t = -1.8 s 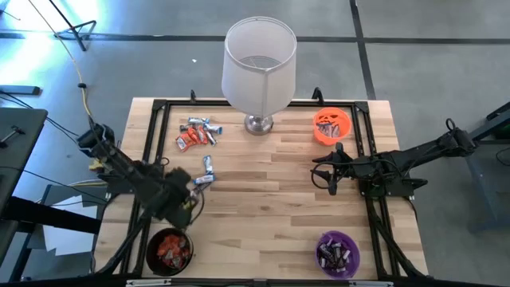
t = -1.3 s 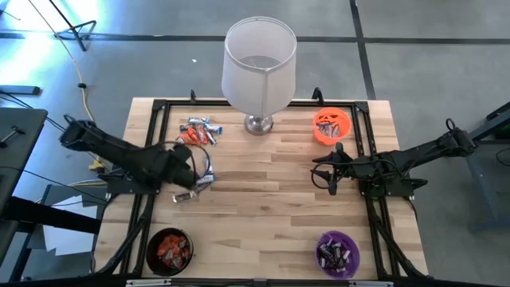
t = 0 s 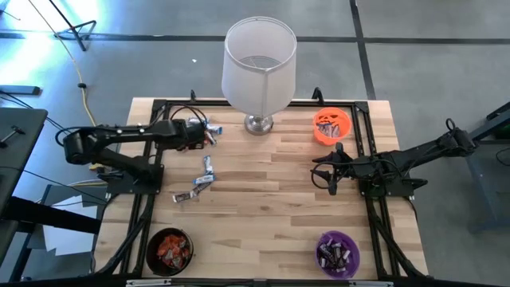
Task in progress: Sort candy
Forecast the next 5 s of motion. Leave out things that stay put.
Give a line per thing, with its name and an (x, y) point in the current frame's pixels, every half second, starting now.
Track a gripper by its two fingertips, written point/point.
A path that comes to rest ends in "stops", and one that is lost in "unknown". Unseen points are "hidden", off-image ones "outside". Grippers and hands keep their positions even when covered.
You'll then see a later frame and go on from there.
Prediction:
orange wrapped candy: (182, 143) (182, 143) (182, 143) (182, 143) (182, 143) (182, 143) hidden hidden hidden (168, 243) (169, 246)
robot's left gripper: (177, 142)/(188, 142) (173, 141)/(185, 141) (174, 146)/(185, 145) (177, 145)/(184, 145) (180, 146)/(182, 146) (181, 144)/(184, 144) (188, 150)/(190, 151) (196, 176)/(198, 178) (192, 209)/(194, 211) (169, 244)/(171, 245) (164, 241)/(174, 246)

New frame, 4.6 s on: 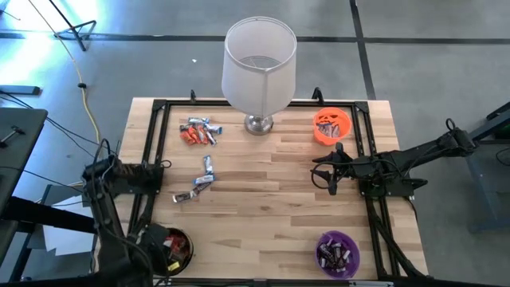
robot's left gripper: (166, 247)/(169, 249) (167, 238)/(177, 244) (176, 184)/(186, 190) (182, 154)/(193, 155) (181, 138)/(192, 137) (183, 138)/(194, 137) (184, 140)/(193, 140) (189, 142)/(191, 142) (190, 141)/(192, 141) (185, 143)/(187, 143) (186, 145)/(188, 145)

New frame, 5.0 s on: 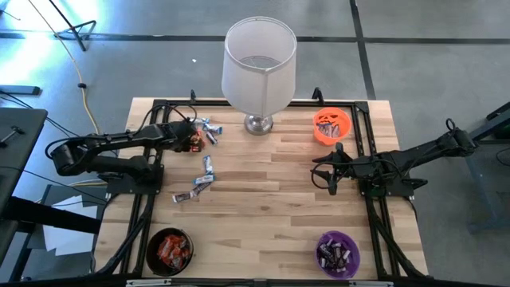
orange wrapped candy: (190, 140) (190, 140) (190, 140) (189, 141) (189, 141) hidden (171, 196) (165, 218) (168, 241) hidden (165, 248)
robot's left gripper: (186, 145)/(188, 145) (186, 145)/(188, 145) (185, 146)/(188, 146) (181, 151)/(184, 151) (183, 150)/(184, 150) (190, 154)/(191, 154) (183, 188)/(184, 188) (167, 221)/(168, 221) (159, 244)/(164, 245) (171, 223)/(181, 228) (187, 184)/(195, 191)

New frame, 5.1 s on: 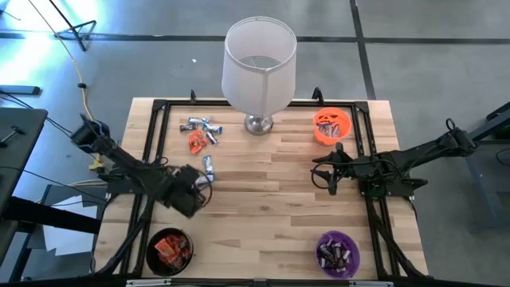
orange wrapped candy: (196, 143) hidden hidden hidden hidden (199, 143) (200, 143) (198, 144) (197, 151) (197, 171) (192, 193)
robot's left gripper: (190, 181)/(197, 188) (194, 158)/(202, 163) (195, 147)/(203, 151) (188, 140)/(196, 143) (191, 144)/(199, 147) (194, 146)/(197, 148) (194, 147)/(196, 147) (194, 149)/(195, 149) (201, 159)/(203, 160) (204, 177)/(205, 177) (209, 200)/(210, 201)

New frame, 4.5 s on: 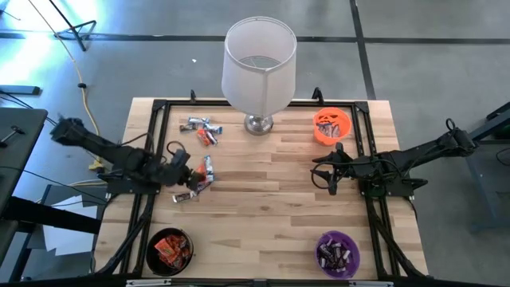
orange wrapped candy: (197, 171) (192, 193) (187, 215) (177, 235) (175, 244) (175, 250) stops
robot's left gripper: (204, 177)/(205, 177) (209, 200)/(210, 201) (199, 221)/(201, 223) (175, 242)/(177, 243) (172, 239)/(180, 243) (188, 198)/(197, 205) (205, 167)/(211, 175) (209, 149)/(216, 156) (206, 141)/(213, 146) (204, 136)/(212, 140) (202, 137)/(210, 140)

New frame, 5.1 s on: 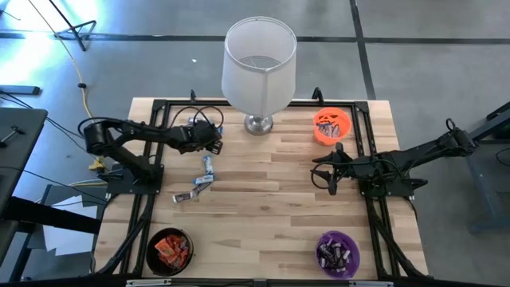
orange wrapped candy: hidden hidden hidden (203, 142) (193, 174) (182, 206) (174, 233) (172, 246) stops
robot's left gripper: (202, 138)/(211, 141) (203, 140)/(209, 142) (206, 142)/(207, 142) (207, 149)/(208, 150) (204, 178)/(206, 179) (191, 211)/(193, 213) (170, 252)/(173, 253) (169, 250)/(181, 255) (182, 223)/(193, 231) (192, 188)/(201, 196) (192, 172)/(201, 180)

